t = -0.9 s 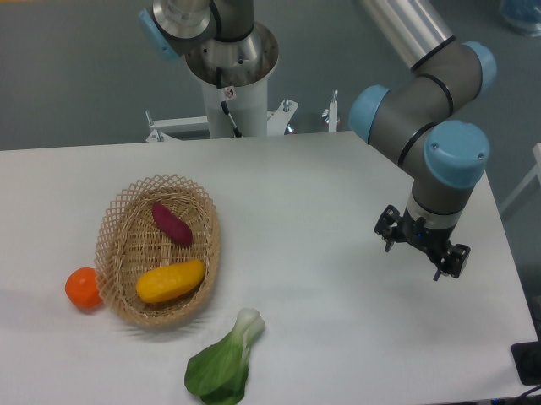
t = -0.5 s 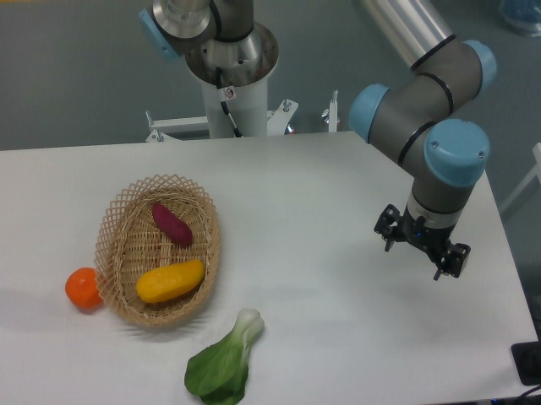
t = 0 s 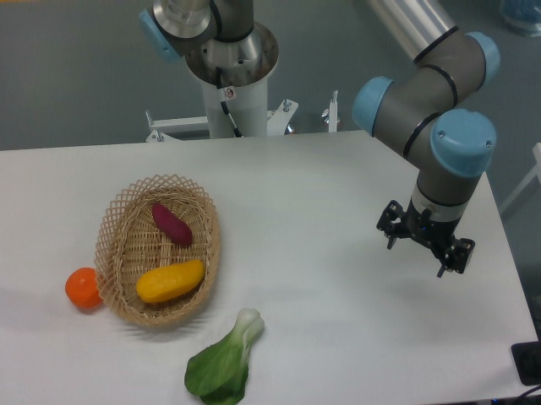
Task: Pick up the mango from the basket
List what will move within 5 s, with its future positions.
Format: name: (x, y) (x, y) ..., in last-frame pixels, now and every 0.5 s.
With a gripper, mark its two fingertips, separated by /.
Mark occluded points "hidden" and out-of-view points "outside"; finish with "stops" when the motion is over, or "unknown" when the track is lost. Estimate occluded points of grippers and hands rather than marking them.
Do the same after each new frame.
yellow mango: (170, 281) (170, 281) (170, 281) (170, 281) (170, 281) (170, 281) (170, 281) (170, 281) (171, 273) (177, 269) (207, 273)
gripper: (440, 272)/(394, 247) (429, 277)/(381, 252) (372, 303)/(323, 278) (282, 305)/(239, 275) (206, 295)/(175, 260) (175, 293)/(149, 256) (174, 295)/(149, 259) (171, 302)/(148, 266) (160, 293)/(148, 274) (155, 286)/(145, 271) (193, 291)/(180, 276)

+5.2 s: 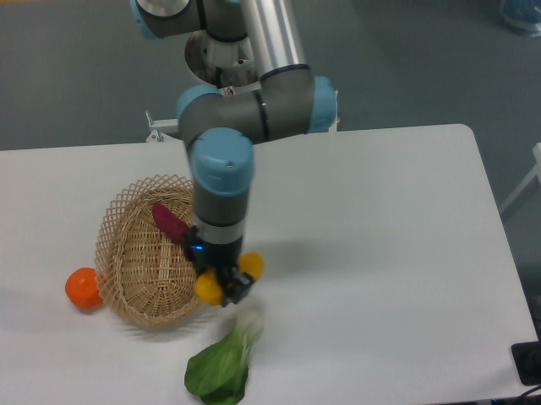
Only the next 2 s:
yellow mango: (229, 278) (311, 276) (366, 261) (389, 247) (403, 244)
gripper: (221, 302)/(206, 288) (309, 299)/(290, 287) (364, 283)/(344, 272) (390, 263)/(371, 253) (404, 266)/(382, 254)

